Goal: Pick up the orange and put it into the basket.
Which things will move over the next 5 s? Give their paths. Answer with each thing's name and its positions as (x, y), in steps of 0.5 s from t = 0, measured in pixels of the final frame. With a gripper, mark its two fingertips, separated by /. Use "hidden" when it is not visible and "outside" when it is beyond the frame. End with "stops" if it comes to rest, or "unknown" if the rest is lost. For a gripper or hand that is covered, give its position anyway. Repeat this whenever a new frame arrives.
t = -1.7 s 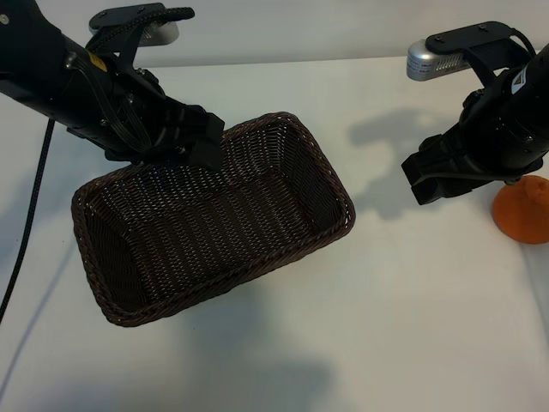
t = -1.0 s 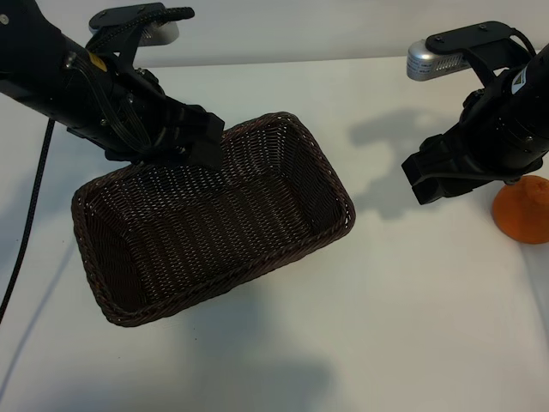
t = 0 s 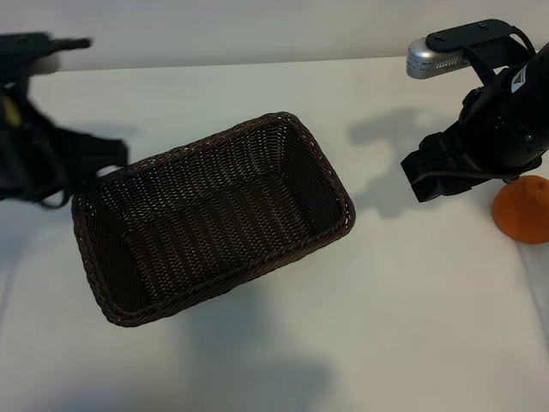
dark brown wicker basket: (214, 220) (214, 220) (214, 220) (214, 220) (214, 220) (226, 231) (234, 239) (229, 230) (221, 210) (223, 186) (261, 151)
robot's left gripper: (41, 190)/(94, 187) (28, 217)/(80, 209) (65, 241)/(113, 232) (83, 264)/(128, 252) (100, 279)/(142, 267) (106, 279)/(145, 268) (114, 274)/(143, 266) (99, 235)/(121, 228) (90, 215)/(110, 206) (102, 193)/(120, 182) (152, 149)/(168, 139)

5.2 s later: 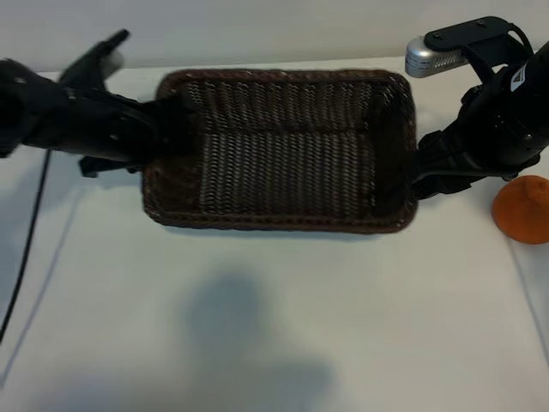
dark brown wicker basket: (281, 152) (297, 167) (298, 160) (298, 160) (300, 162) (302, 170) stops
robot's left gripper: (175, 150)/(191, 141) (200, 167)/(216, 158) (199, 165)/(214, 155) (199, 166)/(215, 156) (200, 167)/(215, 157) (203, 178)/(219, 168) (200, 184)/(227, 167) (199, 195)/(234, 174) (185, 188)/(222, 169) (165, 175)/(204, 158) (139, 143)/(181, 129)

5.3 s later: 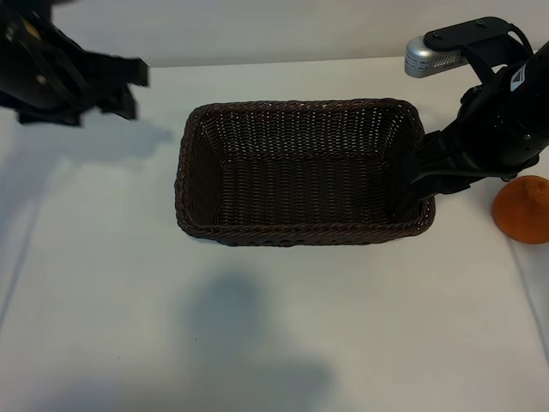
robot's left gripper: (84, 114)/(132, 108) (35, 105)/(87, 106) outside outside outside outside outside outside outside outside outside
robot's right gripper: (420, 190)/(460, 176) (419, 190)/(460, 176) (419, 189)/(460, 176) (419, 189)/(460, 176) (419, 189)/(460, 176) (419, 189)/(460, 176) (419, 189)/(460, 176) (419, 189)/(460, 176) (419, 189)/(460, 176) (431, 172)/(473, 158) (500, 160)/(546, 153)

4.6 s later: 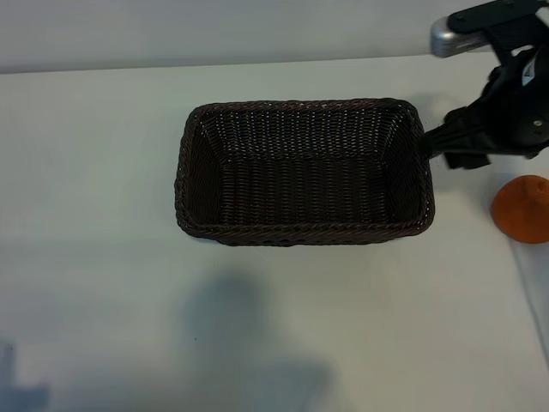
orange: (527, 209) (527, 209) (527, 209) (527, 209) (531, 208) (538, 180) (546, 135) (445, 147) (345, 159) (348, 189) (348, 193)
robot's right gripper: (452, 159)/(497, 146) (508, 167)/outside (517, 177)/outside (509, 194)/outside (526, 205)/(533, 204) outside outside (425, 122)/(432, 120) (342, 144)/(347, 142) (343, 176)/(348, 174) (343, 184)/(349, 181)

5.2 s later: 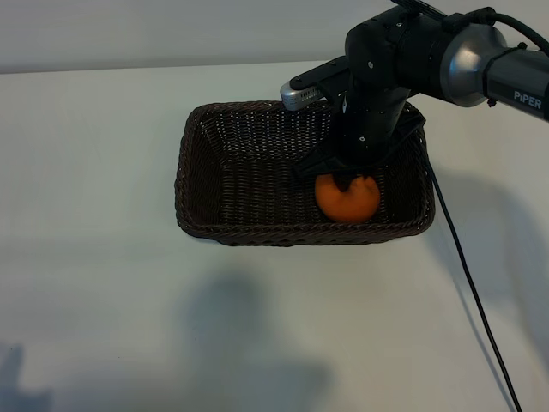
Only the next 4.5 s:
robot's right gripper: (339, 185)/(352, 180) (330, 192)/(373, 173) (350, 127)/(389, 107) (469, 84)/(513, 73) (545, 65)/outside outside outside outside outside outside

